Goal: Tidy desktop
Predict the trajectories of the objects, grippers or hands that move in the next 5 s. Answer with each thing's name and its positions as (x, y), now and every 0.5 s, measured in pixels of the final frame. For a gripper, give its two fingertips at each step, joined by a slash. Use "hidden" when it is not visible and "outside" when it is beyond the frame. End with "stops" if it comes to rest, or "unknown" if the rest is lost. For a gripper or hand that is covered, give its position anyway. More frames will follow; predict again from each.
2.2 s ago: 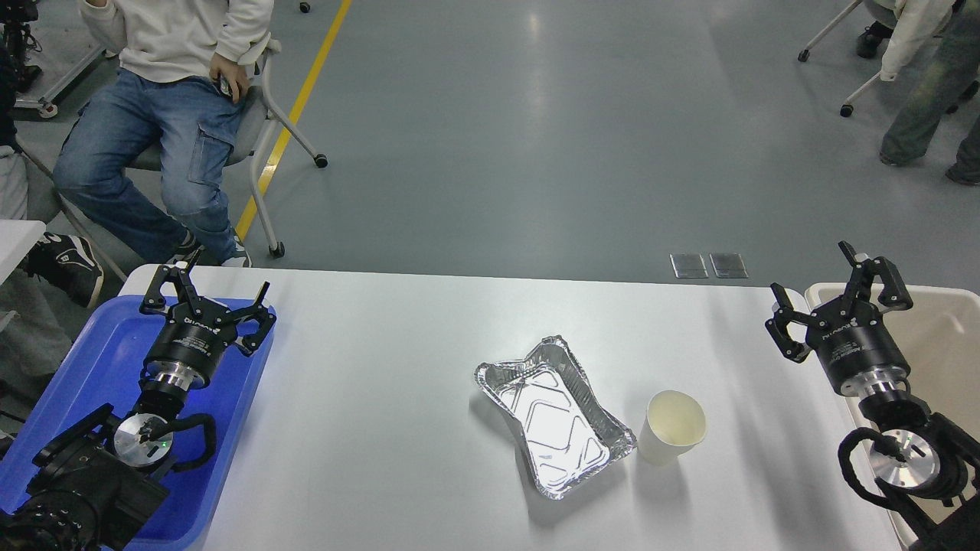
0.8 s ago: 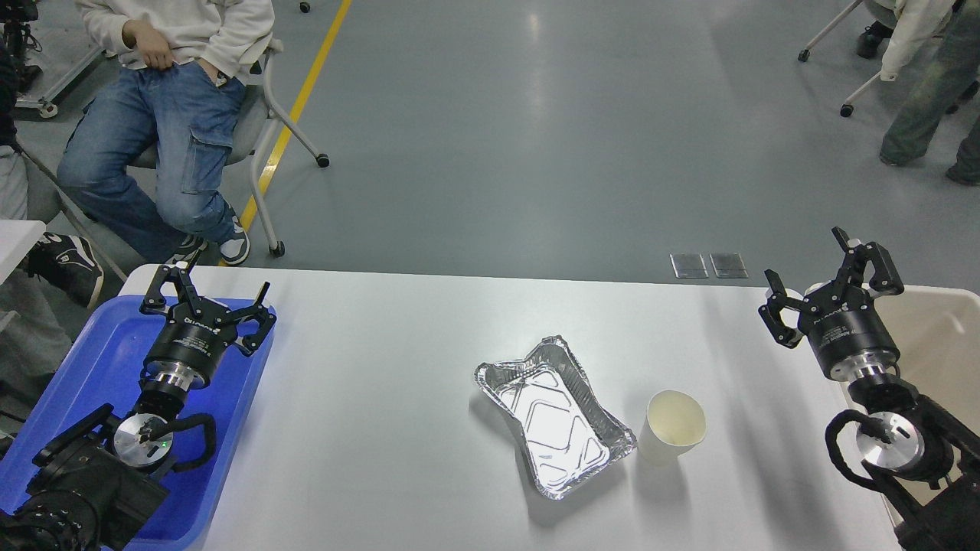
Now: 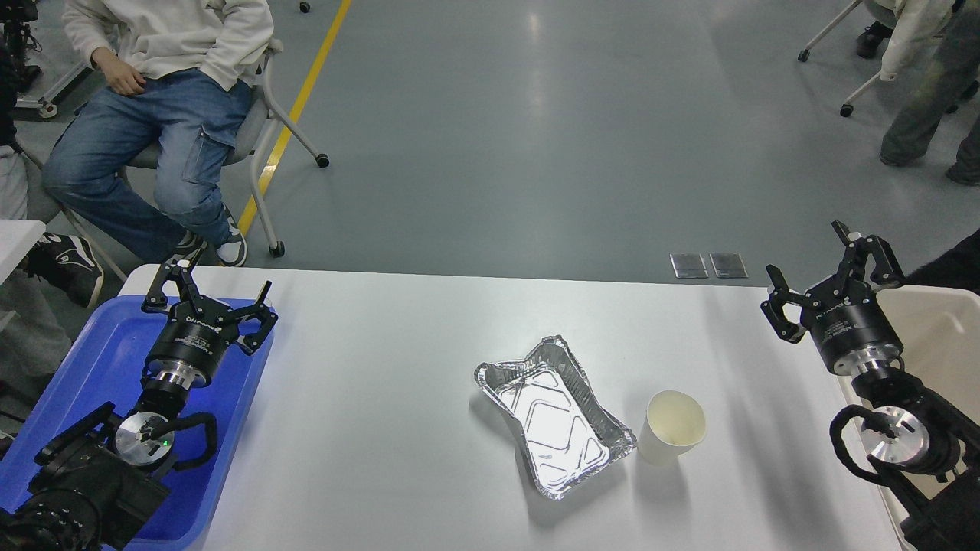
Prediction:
white paper cup: (672, 427) (672, 427) (672, 427) (672, 427) (672, 427) (672, 427) (672, 427) (670, 423) (667, 418) (683, 394) (731, 332)
robot's right gripper: (842, 220)/(780, 259) (833, 217)/(778, 260) (785, 203)/(762, 252) (735, 229)/(741, 264) (712, 308)/(747, 321) (691, 404)/(735, 394) (665, 413)/(708, 399) (659, 402)/(668, 399) (668, 399)/(668, 399) (678, 385)/(678, 385) (736, 312)/(736, 312)

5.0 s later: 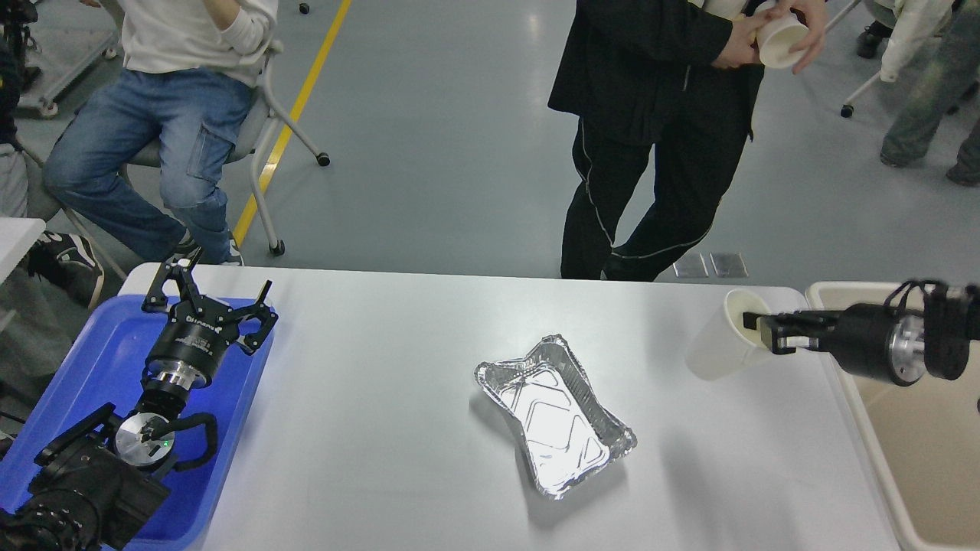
white paper cup: (729, 335) (780, 251) (817, 227) (876, 224) (935, 254) (943, 322) (952, 389) (957, 405) (943, 413) hidden hidden
robot's right gripper: (733, 315)/(733, 315) (788, 220)/(788, 220) (812, 205)/(812, 205) (891, 203)/(891, 203) (964, 258)/(964, 258) outside outside outside outside outside outside

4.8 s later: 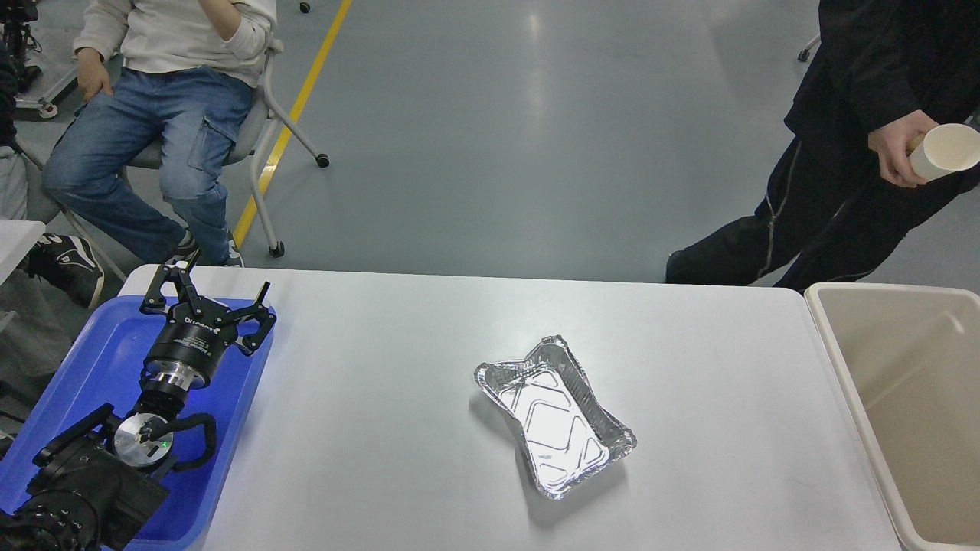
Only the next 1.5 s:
robot's right gripper: outside outside/(940, 364) (922, 257)/(854, 292) (895, 264)/(824, 294)

